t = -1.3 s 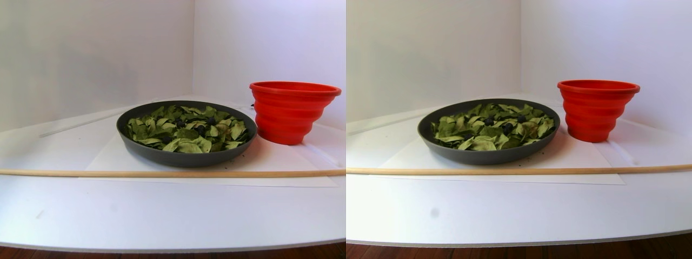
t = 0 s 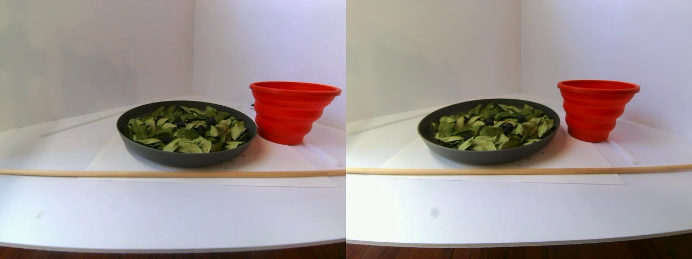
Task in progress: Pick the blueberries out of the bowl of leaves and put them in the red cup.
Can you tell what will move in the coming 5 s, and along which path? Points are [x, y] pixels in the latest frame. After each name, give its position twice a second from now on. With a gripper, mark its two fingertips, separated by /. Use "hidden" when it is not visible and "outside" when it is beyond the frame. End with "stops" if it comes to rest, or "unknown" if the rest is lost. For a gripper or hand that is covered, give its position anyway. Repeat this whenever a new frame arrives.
black gripper with pink fingertips: outside outside outside outside outside outside outside outside [173, 33]/[199, 30] [175, 55]/[199, 52] [172, 70]/[196, 68]

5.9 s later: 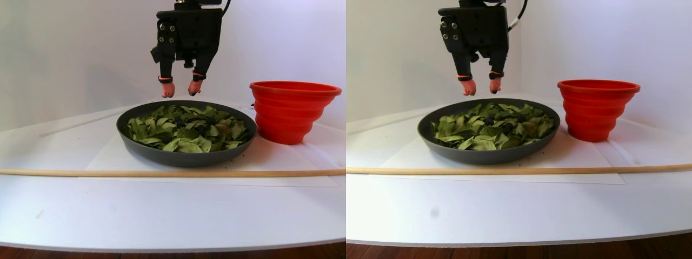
dark blueberry: [181, 124] [181, 124] [181, 124] [181, 124] [181, 124] [181, 124] [181, 124] [182, 123] [181, 119] [183, 112] [188, 101]
black gripper with pink fingertips: [169, 97]/[192, 95] [171, 110]/[194, 108] [172, 117]/[194, 114] [173, 121]/[195, 119] [170, 123]/[191, 122] [170, 125]/[191, 123] [172, 127]/[192, 126] [175, 126]/[189, 125] [174, 122]/[188, 121] [176, 116]/[189, 114] [181, 106]/[195, 104]

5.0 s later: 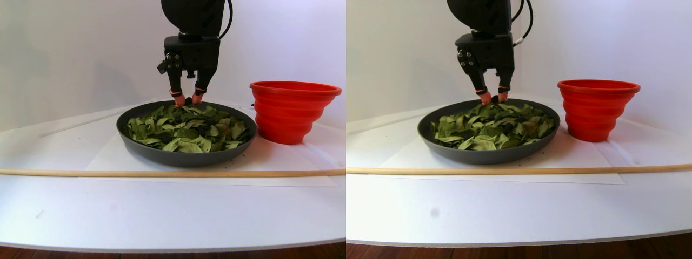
dark blueberry: [188, 101] [205, 90] [223, 79] [242, 67] [261, 54] [278, 47] [282, 60] hidden hidden hidden hidden
black gripper with pink fingertips: [181, 106]/[195, 104] [197, 95]/[211, 93] [215, 84]/[230, 81] [234, 73]/[249, 68] [254, 61]/[269, 56] [270, 54]/[285, 47] [271, 65]/[291, 58] [253, 67]/[277, 59] [231, 70]/[254, 64] [216, 75]/[238, 70] [208, 86]/[229, 82]

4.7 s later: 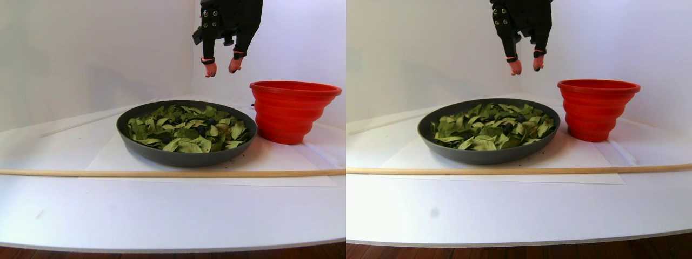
black gripper with pink fingertips: [211, 77]/[232, 72] [206, 91]/[227, 88] [202, 103]/[224, 100] [203, 112]/[224, 109] [204, 117]/[224, 114] [202, 120]/[223, 117] [202, 122]/[223, 120] [202, 125]/[223, 122] [203, 126]/[224, 124] stops

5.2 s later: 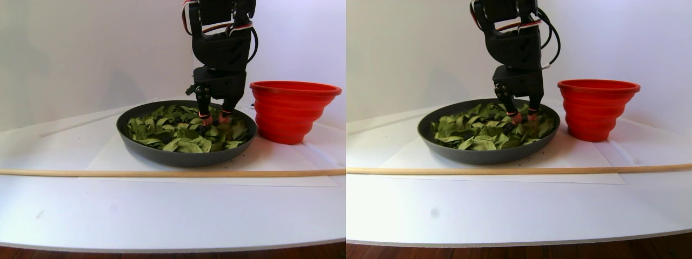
black gripper with pink fingertips: [209, 125]/[223, 123] [207, 117]/[220, 115] [202, 113]/[219, 110] [202, 117]/[220, 115] [203, 121]/[221, 119] [203, 124]/[222, 122] stops

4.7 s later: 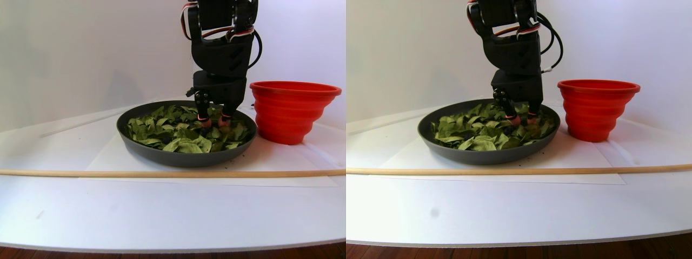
dark blueberry: [214, 123] [215, 123] [214, 114] [214, 106] [221, 94] [231, 83] [242, 73] hidden hidden hidden hidden
black gripper with pink fingertips: [206, 127]/[222, 126] [208, 127]/[222, 126] [208, 119]/[221, 117] [208, 110]/[221, 107] [215, 97]/[229, 94] [223, 87]/[237, 82] [234, 77]/[248, 72] [244, 77]/[260, 70] [254, 78]/[273, 70] [262, 79]/[282, 70] [245, 74]/[265, 67]

